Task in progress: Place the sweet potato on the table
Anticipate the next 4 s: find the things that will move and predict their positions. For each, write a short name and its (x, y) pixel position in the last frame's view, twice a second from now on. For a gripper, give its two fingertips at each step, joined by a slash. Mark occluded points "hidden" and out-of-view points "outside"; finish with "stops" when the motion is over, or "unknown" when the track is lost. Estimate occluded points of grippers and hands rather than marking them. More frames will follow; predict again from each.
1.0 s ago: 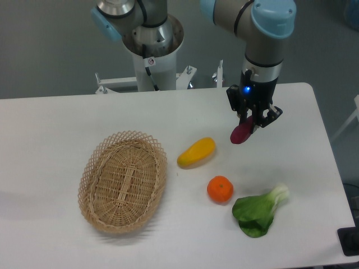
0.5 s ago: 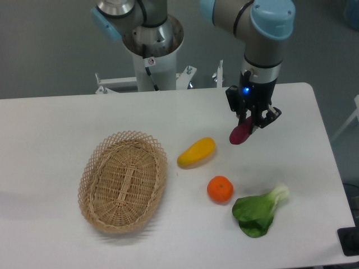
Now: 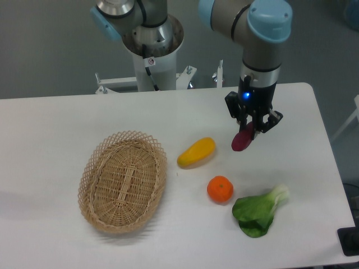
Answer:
purple sweet potato: (246, 135) (236, 168) (222, 186) (207, 204) (193, 222) stops
gripper: (252, 136)/(244, 132) (244, 167)/(234, 164) (216, 209)/(207, 206) (204, 222)/(196, 219) (199, 222)/(191, 218) (198, 220)/(190, 216) (203, 221)/(184, 213) (214, 219)/(184, 209) (277, 192)/(240, 187)

